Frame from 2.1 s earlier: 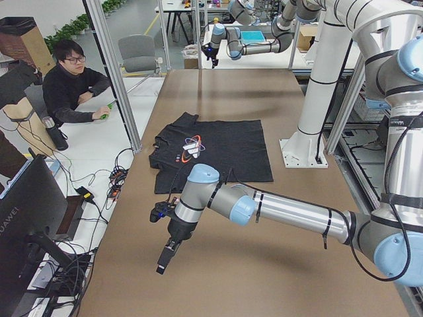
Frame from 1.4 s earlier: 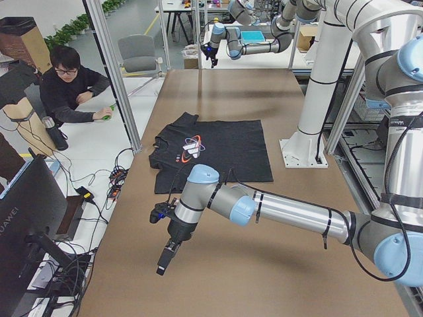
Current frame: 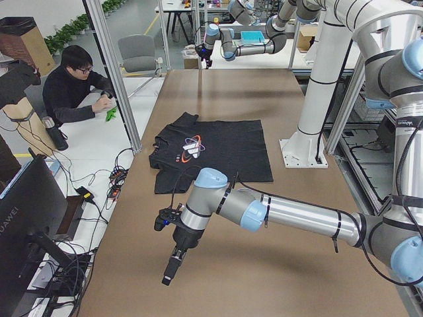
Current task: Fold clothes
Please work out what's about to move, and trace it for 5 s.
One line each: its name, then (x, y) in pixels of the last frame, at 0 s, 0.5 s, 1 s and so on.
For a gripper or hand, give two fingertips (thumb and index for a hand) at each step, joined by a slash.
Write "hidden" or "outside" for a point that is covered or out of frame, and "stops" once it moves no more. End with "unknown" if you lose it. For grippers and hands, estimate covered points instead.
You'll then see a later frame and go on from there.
left gripper: (165, 285)/(166, 282) (165, 279)/(167, 276) (166, 273)/(167, 270) (163, 261)/(164, 258) (158, 237)/(159, 234) (153, 213)/(154, 210) (151, 198)/(153, 196) (152, 189)/(153, 187) (152, 181)/(154, 178) (153, 176)/(154, 174) (153, 176)/(154, 174)
right gripper: (206, 69)/(208, 69) (204, 70)/(206, 70) (203, 70)/(204, 70) (199, 74)/(200, 74) (196, 79)/(197, 79) (193, 83)/(194, 83) (191, 90)/(193, 90) (189, 99)/(191, 99) (186, 108)/(188, 108) (185, 114)/(187, 113) (185, 114)/(187, 114)
hand on the left: (104, 96)/(108, 100) (104, 95)/(108, 100) (104, 95)/(107, 100) (100, 98)/(99, 106) stops
hand on the right: (108, 98)/(112, 103) (107, 95)/(111, 100) (106, 93)/(110, 98) (105, 92)/(109, 96) (103, 91)/(107, 96) (102, 91)/(104, 96) stops

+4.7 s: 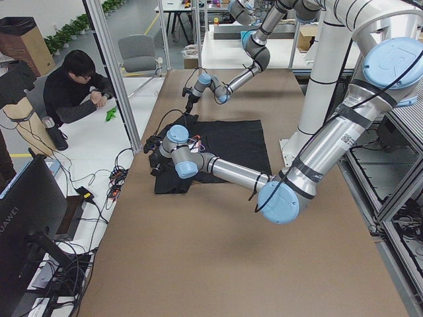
right gripper: (185, 115)/(187, 114) (185, 114)/(187, 113) (186, 112)/(187, 112) (185, 116)/(187, 116) (185, 120)/(186, 120) (184, 125)/(186, 124) (185, 126)/(186, 125) (184, 125)/(185, 124) stops

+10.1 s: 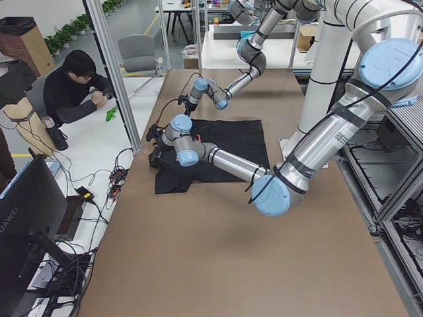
right gripper: (184, 121)/(185, 120) (187, 119)/(189, 118) (191, 118)/(192, 117) (193, 120)/(195, 119) (196, 122)/(198, 122) (197, 124)/(199, 124) (196, 125)/(198, 125) (195, 127)/(197, 127) (195, 128)/(197, 128) (201, 130)/(204, 130) (206, 131)/(209, 131)

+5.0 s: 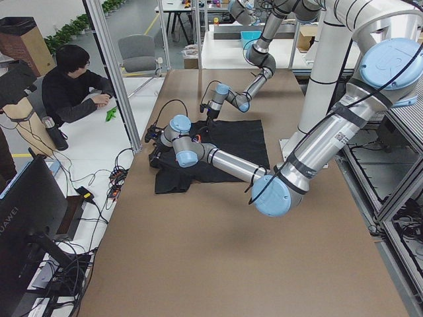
left gripper: (152, 164)/(153, 162) (152, 171)/(153, 169) (152, 179)/(153, 176) (152, 186)/(153, 184) (153, 190)/(154, 187) (154, 194)/(155, 190) (154, 196)/(156, 193) (155, 197)/(156, 194) (154, 192)/(156, 190) (154, 188)/(155, 186) (156, 176)/(158, 174)
right gripper: (206, 131)/(210, 131) (204, 127)/(207, 126) (203, 122)/(205, 120) (201, 117)/(203, 115) stops
hand on the left: (102, 99)/(99, 107) (102, 96)/(103, 104) (103, 94)/(106, 101) (103, 91)/(109, 98) (104, 93)/(110, 99) (105, 94)/(110, 100) (105, 94)/(110, 100) (105, 94)/(111, 100) (106, 93)/(111, 99) (106, 93)/(111, 99) (105, 95)/(107, 101)

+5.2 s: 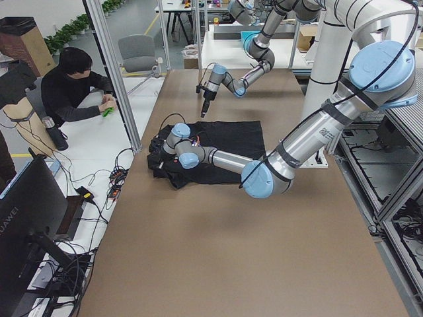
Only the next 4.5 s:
green-handled reacher tool: (128, 93) (125, 92) (122, 90) (119, 89) (120, 89) (118, 86) (117, 85) (118, 85) stops
left gripper: (159, 168)/(160, 166) (163, 164)/(164, 162) (167, 159)/(169, 157) (171, 154)/(173, 152) (172, 153)/(174, 149) (163, 154)/(164, 149) (156, 158)/(156, 153) (156, 166)/(156, 162) (158, 167)/(158, 163) (161, 168)/(160, 164)
hand on the left: (104, 98)/(104, 103) (105, 97)/(106, 103) (106, 97)/(108, 103) stops
hand on the right: (112, 102)/(114, 107) (111, 101)/(113, 106) (110, 101)/(112, 105) (108, 100)/(112, 104) (107, 101)/(112, 104) (106, 97)/(112, 102) (106, 94)/(113, 101) stops

